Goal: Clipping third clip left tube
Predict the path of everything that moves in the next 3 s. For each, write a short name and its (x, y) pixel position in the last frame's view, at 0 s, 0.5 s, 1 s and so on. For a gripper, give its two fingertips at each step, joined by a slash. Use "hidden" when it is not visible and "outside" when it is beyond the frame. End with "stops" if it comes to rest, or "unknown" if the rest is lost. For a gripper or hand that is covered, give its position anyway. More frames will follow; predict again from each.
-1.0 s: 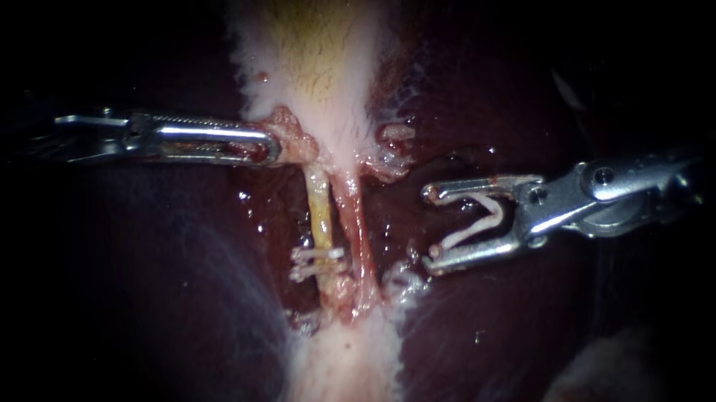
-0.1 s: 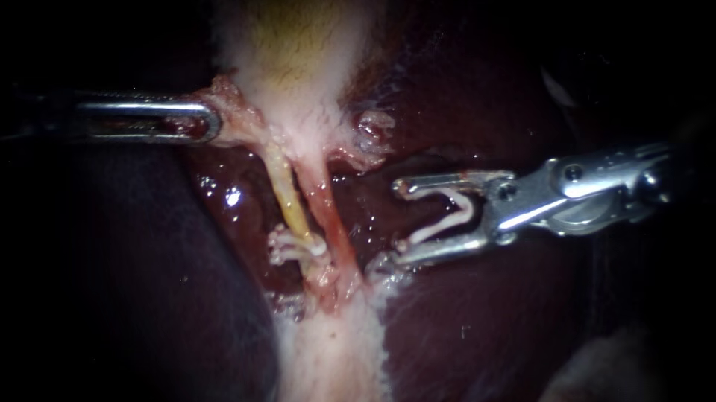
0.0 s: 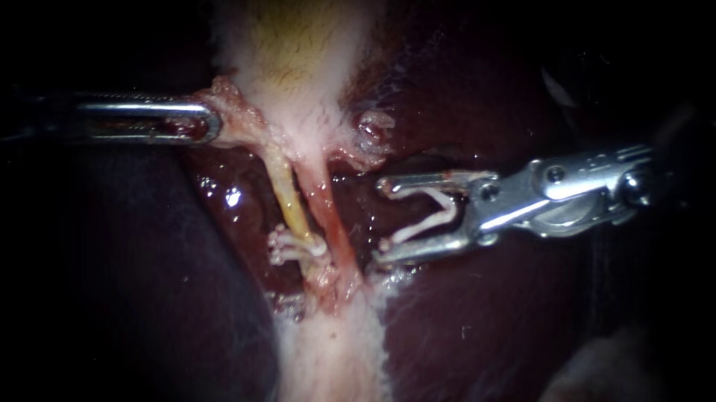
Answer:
white surgical clip: (421, 214) (365, 210) (315, 202) (292, 201) (285, 201) (284, 203) (281, 186)
right gripper: (378, 186)/(376, 258) (328, 183)/(320, 250) (288, 176)/(273, 240) (254, 178)/(251, 240) (247, 175)/(239, 239) (247, 189)/(239, 229) (239, 181)/(235, 199)

